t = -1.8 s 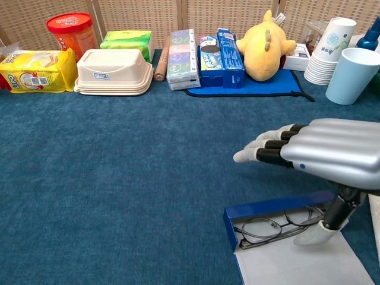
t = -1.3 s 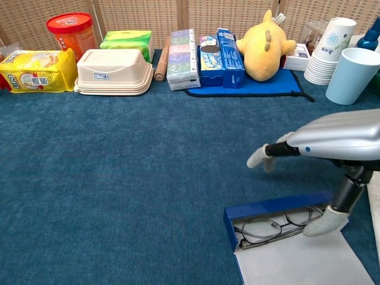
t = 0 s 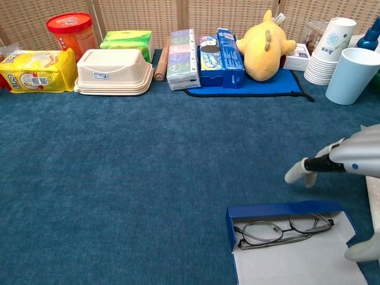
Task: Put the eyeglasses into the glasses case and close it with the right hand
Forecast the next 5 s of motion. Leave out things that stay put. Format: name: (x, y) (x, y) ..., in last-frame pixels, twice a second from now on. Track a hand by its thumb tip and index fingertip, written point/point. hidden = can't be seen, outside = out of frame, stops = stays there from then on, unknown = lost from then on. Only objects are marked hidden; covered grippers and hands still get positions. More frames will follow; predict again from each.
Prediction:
blue glasses case: (294, 246) (294, 246) (294, 246) (294, 246) (294, 246) (294, 246) (292, 244) (289, 241) (283, 233) (279, 227) (280, 228)
thin dark-framed eyeglasses: (283, 232) (283, 232) (283, 232) (283, 232) (283, 232) (283, 231) (280, 228) (278, 224) (274, 220) (271, 217) (271, 217)
right hand: (347, 255)/(287, 180) (369, 259)/(294, 157) (379, 279)/(324, 171) (379, 284)/(329, 198) (369, 284)/(308, 217) (346, 284)/(281, 226) (333, 284)/(270, 223) (328, 284)/(265, 219) (322, 273)/(260, 210) (318, 265)/(264, 217) (314, 268)/(281, 244)

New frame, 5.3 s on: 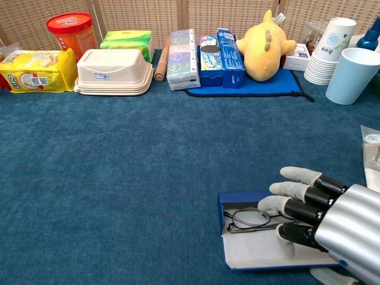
blue glasses case: (280, 230) (272, 223) (261, 211) (247, 201) (241, 197) (239, 195) (238, 195) (238, 195) (235, 191) (238, 170) (248, 144)
thin dark-framed eyeglasses: (271, 217) (264, 215) (252, 208) hidden hidden hidden hidden hidden hidden hidden hidden
right hand: (312, 271)/(291, 255) (299, 262)/(289, 251) (282, 233)/(271, 220) (266, 206)/(245, 188) (254, 193)/(216, 163) (246, 183)/(195, 146) (252, 190)/(183, 140) (263, 207)/(196, 164) (251, 202)/(197, 168) (246, 180)/(210, 153) (257, 149)/(224, 118)

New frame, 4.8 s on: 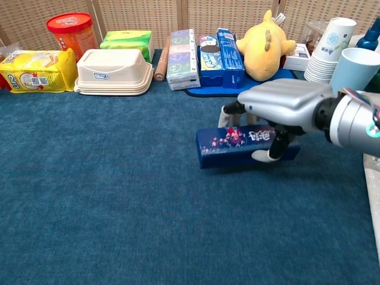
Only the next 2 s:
blue glasses case: (248, 146) (249, 142) (249, 138) stops
right hand: (253, 156)/(221, 128) (263, 139)/(227, 102) (281, 120)/(243, 72) outside outside

